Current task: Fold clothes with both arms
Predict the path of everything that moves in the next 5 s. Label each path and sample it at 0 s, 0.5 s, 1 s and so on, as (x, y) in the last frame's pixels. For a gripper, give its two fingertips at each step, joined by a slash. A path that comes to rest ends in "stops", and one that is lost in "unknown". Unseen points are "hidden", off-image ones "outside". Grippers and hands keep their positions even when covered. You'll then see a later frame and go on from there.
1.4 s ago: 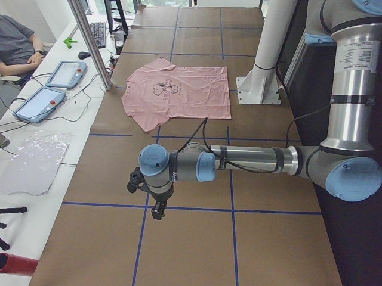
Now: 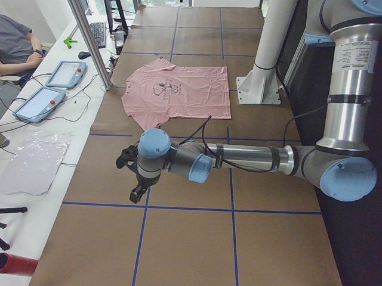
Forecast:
robot's left gripper: (130, 193)/(146, 177) (101, 159)/(119, 145) (112, 144)/(128, 132) (115, 142)/(131, 130) stops
robot's right gripper: (180, 3)/outside (171, 3)/outside (158, 24)/(158, 19) (154, 47)/(156, 42) (158, 57)/(159, 52) (160, 59)/(161, 55) (161, 60)/(161, 56) (161, 60)/(162, 57) (160, 59)/(160, 59) (157, 58)/(157, 58) (156, 66)/(156, 66)

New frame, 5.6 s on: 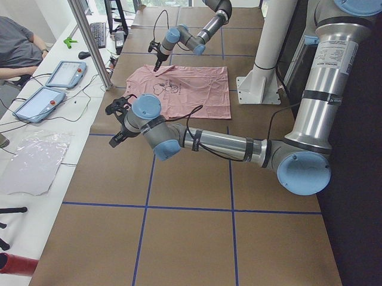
robot's left gripper: (115, 144)/(132, 131) (125, 140)/(137, 126) (135, 131)/(141, 119) (143, 131)/(145, 123) (143, 133)/(144, 125) (144, 133)/(146, 127) (146, 133)/(148, 127) (146, 133)/(148, 128) (146, 133)/(148, 128) (147, 131)/(147, 130) (147, 120)/(147, 120)
robot's right gripper: (155, 72)/(156, 68) (149, 62)/(151, 55) (149, 42)/(149, 36) (151, 38)/(151, 33) stops

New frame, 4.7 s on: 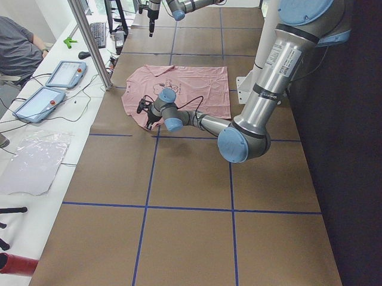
robot's left gripper: (147, 128)/(147, 128) (147, 114)/(148, 114) (148, 102)/(148, 102) (147, 99)/(147, 99) (153, 98)/(154, 93) (168, 86)/(171, 75) (188, 88)/(190, 76) (208, 101)/(209, 89) (221, 115)/(220, 108) (226, 120)/(225, 113) (227, 119)/(227, 115)
robot's right gripper: (151, 38)/(151, 32) (151, 38)/(151, 32) (151, 38)/(151, 32) (151, 38)/(151, 32) (152, 37)/(151, 31) (161, 43)/(162, 38) (196, 52)/(198, 48) (215, 59)/(216, 55) (219, 61)/(221, 57) stops

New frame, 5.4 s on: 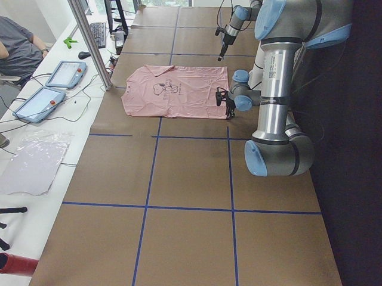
pink T-shirt: (177, 92) (177, 92) (177, 92) (177, 92) (177, 92) (177, 92) (177, 92) (177, 92) (177, 92) (180, 90) (184, 88)
robot's left gripper: (228, 119)/(227, 115) (228, 119)/(228, 115) (228, 117)/(228, 116) (228, 116)/(228, 115) (229, 114)/(228, 114) (229, 113)/(229, 113) (229, 113)/(229, 113) (229, 113)/(229, 113) (229, 113)/(229, 113) (229, 112)/(229, 111) (232, 99)/(232, 99)
robot's right gripper: (219, 61)/(220, 57) (219, 61)/(220, 57) (219, 61)/(220, 57) (222, 64)/(223, 60) (222, 68)/(224, 63) (223, 69)/(224, 65) (223, 69)/(224, 66) (224, 69)/(225, 66) (224, 69)/(224, 67) (223, 68)/(223, 68) (225, 56)/(225, 56)

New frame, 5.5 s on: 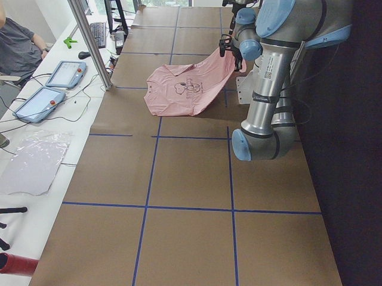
pink T-shirt: (189, 86) (185, 88) (181, 89) (177, 91) (175, 91) (173, 91) stops
robot's left gripper: (236, 71)/(236, 70) (220, 73)/(220, 73) (197, 82)/(197, 82) (178, 89)/(178, 89) (154, 105)/(154, 104) (141, 116)/(144, 110) (145, 110)/(151, 100) (171, 109)/(176, 97) (194, 114)/(195, 104) (197, 117)/(198, 109) (196, 116)/(197, 108)
robot's right gripper: (230, 35)/(230, 35) (217, 34)/(217, 34) (194, 42)/(194, 42) (179, 47)/(179, 47) (160, 57)/(160, 57) (149, 62)/(152, 57) (152, 62)/(154, 54) (158, 55)/(160, 49) (160, 53)/(162, 46) stops

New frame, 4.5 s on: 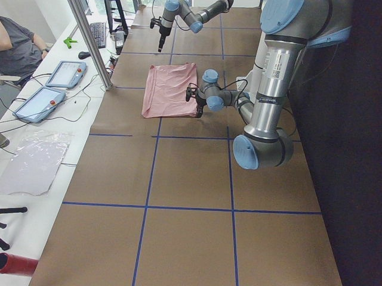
pink T-shirt: (171, 91) (171, 91) (171, 91) (171, 91) (171, 92) (169, 93) (164, 98) (157, 104) (151, 111) stops
robot's left gripper: (197, 117)/(198, 109) (196, 116)/(197, 108) (196, 116)/(196, 108) (196, 115)/(196, 110) (196, 112)/(196, 112) (189, 113)/(189, 113) (164, 126)/(164, 126) (128, 134)/(128, 134) (114, 134)/(114, 133) (115, 131)/(122, 121) (116, 128)/(124, 117)
robot's right gripper: (160, 52)/(162, 46) (160, 52)/(162, 46) (160, 52)/(162, 46) (160, 52)/(162, 46) (160, 52)/(162, 46) (160, 52)/(162, 46) (160, 53)/(162, 46) (160, 53)/(162, 46) (160, 54)/(162, 48) (162, 64)/(165, 58) (167, 81)/(172, 74)

